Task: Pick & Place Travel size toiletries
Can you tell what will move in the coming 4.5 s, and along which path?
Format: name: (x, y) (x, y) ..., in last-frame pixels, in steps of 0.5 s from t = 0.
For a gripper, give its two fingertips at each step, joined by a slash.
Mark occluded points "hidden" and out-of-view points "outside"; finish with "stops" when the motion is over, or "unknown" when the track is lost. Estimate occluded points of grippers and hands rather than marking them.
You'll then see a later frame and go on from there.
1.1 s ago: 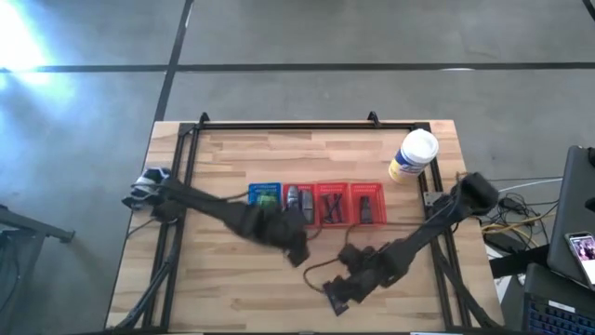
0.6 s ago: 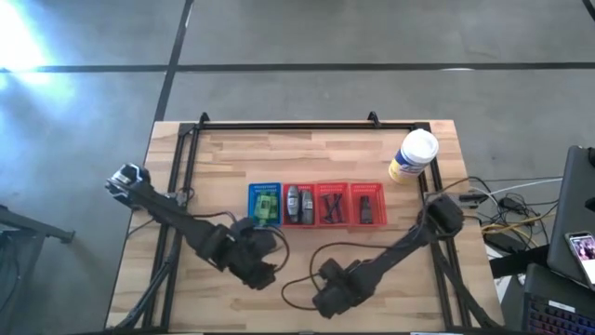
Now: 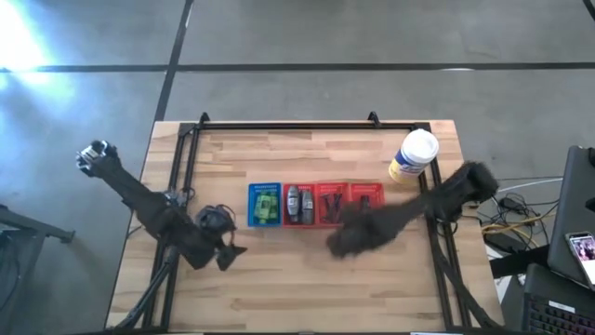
robot's left gripper: (237, 229)/(248, 249) (246, 186)/(251, 207) (239, 187)/(242, 204) (237, 188)/(239, 205) (226, 164)/(229, 175) stops
robot's right gripper: (348, 236)/(349, 236) (365, 194)/(367, 193) (365, 198)/(373, 196) (349, 186)/(362, 183) (327, 192)/(338, 186) (338, 179)/(345, 162) (366, 202)/(360, 176) (385, 212)/(378, 192) (385, 219)/(379, 202) (381, 219)/(375, 205)

